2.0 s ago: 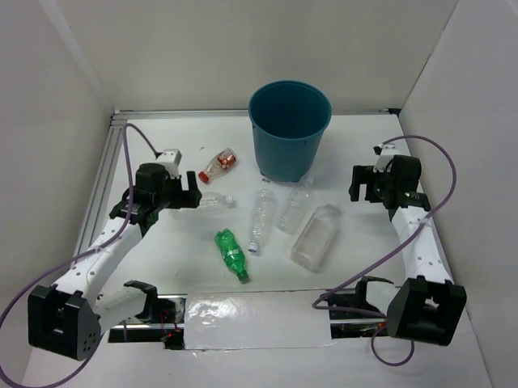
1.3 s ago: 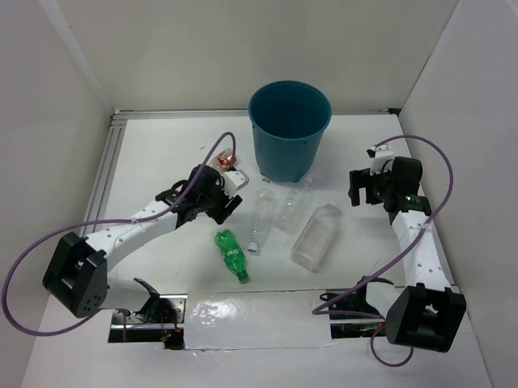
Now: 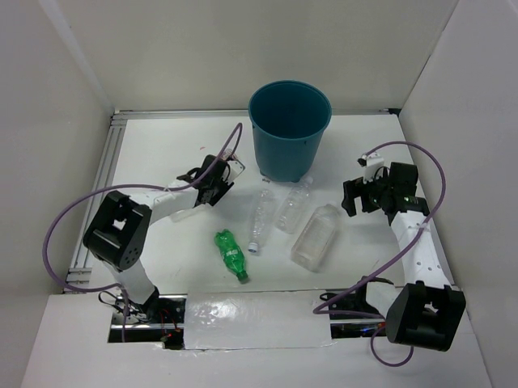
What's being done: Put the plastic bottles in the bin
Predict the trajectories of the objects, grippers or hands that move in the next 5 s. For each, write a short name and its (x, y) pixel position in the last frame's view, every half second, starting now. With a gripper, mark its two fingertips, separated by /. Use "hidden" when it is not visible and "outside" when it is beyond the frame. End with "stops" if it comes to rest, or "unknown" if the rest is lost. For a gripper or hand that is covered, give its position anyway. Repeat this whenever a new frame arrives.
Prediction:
clear bottle with blue cap: (198, 206) (224, 164) (277, 91) hidden hidden hidden hidden hidden hidden hidden hidden
clear bottle with white cap: (295, 205) (295, 205) (295, 205) (295, 204) (297, 203) (309, 188) (318, 117) (292, 121) (283, 128) stops
slim clear bottle: (261, 221) (261, 221) (261, 221) (261, 221) (261, 221) (261, 221) (261, 221) (261, 214) (285, 170) (307, 93) (305, 119)
robot's left gripper: (207, 189)/(215, 197) (233, 148)/(243, 157) (277, 71)/(285, 80) (284, 69)/(306, 79) (220, 141)/(246, 154) (234, 214)/(257, 225) (254, 207)/(275, 218) (265, 212)/(271, 215) (279, 152)/(288, 159) (294, 79)/(317, 85) (259, 102)/(287, 110)
robot's right gripper: (343, 204)/(367, 194) (341, 198)/(348, 194) (328, 200)/(343, 192) (303, 195)/(319, 197) (291, 195)/(310, 203) (300, 184)/(314, 187) (314, 121)/(330, 114) (288, 103)/(312, 97) (353, 126)/(356, 124) (335, 228)/(340, 198) (332, 253)/(327, 223)

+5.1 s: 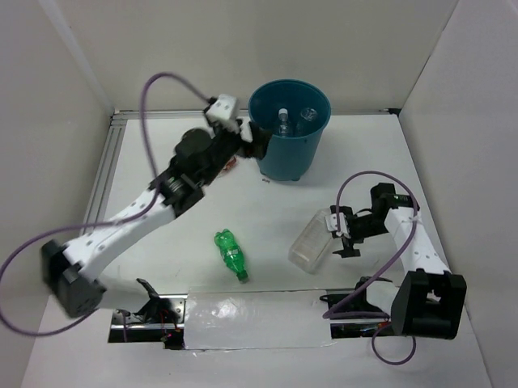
large square clear bottle: (315, 238) (313, 238) (306, 229) (296, 215) (278, 141) (277, 87) (283, 110) stops
green bottle: (231, 255) (231, 255) (231, 255) (231, 255) (231, 255) (231, 255) (233, 254) (248, 221) (280, 129) (305, 102) (313, 106)
robot's left gripper: (242, 120)/(270, 129) (205, 207)/(229, 214) (207, 214)/(230, 220) (205, 236)/(227, 234) (210, 244)/(232, 236) (218, 246)/(240, 238) (220, 254)/(241, 248) (234, 246)/(247, 245) (274, 95)/(291, 97) (290, 100)/(316, 101) (242, 86)/(253, 89)
robot's right gripper: (332, 252)/(326, 223) (327, 240)/(315, 214) (323, 244)/(306, 222) (318, 242)/(302, 223) (279, 163)/(281, 131) (269, 90)/(286, 67) (276, 99)/(293, 82) (349, 85)/(365, 75) (350, 182)/(364, 176) (342, 198)/(359, 188) (348, 200)/(349, 200)

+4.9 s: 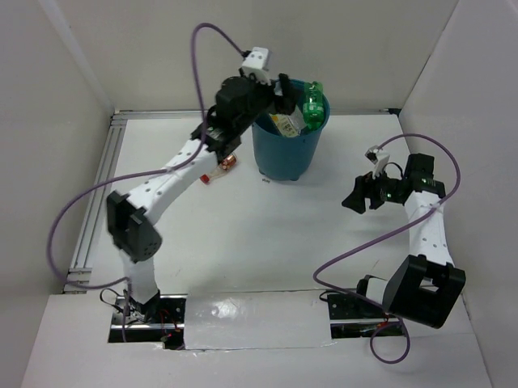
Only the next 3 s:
small bottle with red cap: (219, 165) (219, 165) (219, 165) (220, 156) (249, 104) (284, 100) (297, 121)
robot's left gripper: (275, 84)/(299, 89) (201, 132)/(223, 140) (211, 159)/(231, 169) (219, 162)/(221, 163) (240, 104)/(244, 106) (282, 103)/(286, 105) (273, 101)/(295, 109)
robot's right gripper: (342, 202)/(356, 194) (339, 208)/(354, 199) (339, 208)/(354, 199) (339, 208)/(352, 199) (338, 207)/(345, 202) (336, 207)/(347, 199) (334, 209)/(350, 197)

